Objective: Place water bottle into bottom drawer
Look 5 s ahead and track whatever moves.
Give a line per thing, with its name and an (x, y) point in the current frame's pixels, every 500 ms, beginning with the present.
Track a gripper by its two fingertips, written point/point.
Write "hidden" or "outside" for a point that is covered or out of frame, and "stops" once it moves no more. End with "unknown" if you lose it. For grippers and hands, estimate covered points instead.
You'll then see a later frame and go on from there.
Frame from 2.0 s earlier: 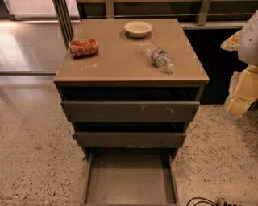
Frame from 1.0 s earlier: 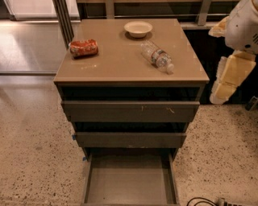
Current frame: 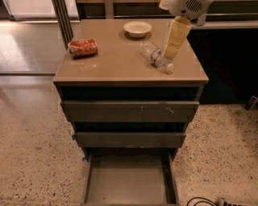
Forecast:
robot gripper with yellow fingers: (164, 64)/(160, 6) (161, 64)/(159, 11) (152, 65)/(155, 22) (149, 68)/(154, 27) (147, 70)/(154, 32) (147, 73)/(154, 37) (149, 77)/(156, 42) (145, 74)/(152, 42) (146, 72)/(152, 48) (147, 69)/(151, 54) (149, 66)/(151, 55)

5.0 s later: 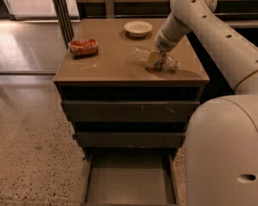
clear plastic water bottle: (155, 60) (154, 59) (155, 59) (157, 63) (157, 71) (157, 89) (154, 118) (152, 128) (152, 138) (154, 159) (154, 165)
robot gripper with yellow fingers: (149, 66)/(151, 55) (148, 65)/(150, 55) (149, 66)/(151, 54) (150, 70)/(152, 57) (149, 79)/(152, 64) (147, 96)/(150, 82) (145, 124)/(148, 111) (144, 134)/(146, 121) (142, 144)/(146, 131) (145, 164)/(147, 153) (146, 169)/(148, 159)

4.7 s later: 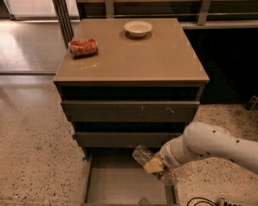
clear plastic water bottle: (155, 166) (154, 164) (151, 168) (146, 174) (139, 177) (139, 177) (142, 177) (144, 179) (142, 180) (140, 180) (139, 180)
robot gripper with yellow fingers: (146, 170)/(148, 160) (145, 168)/(147, 158) (142, 172)/(144, 163) (137, 177)/(139, 169) (131, 180)/(134, 171) (132, 180)/(135, 171) (135, 180)/(138, 172) (137, 181)/(140, 174) (136, 182)/(138, 174) (134, 182)/(136, 175) (133, 183)/(135, 176)

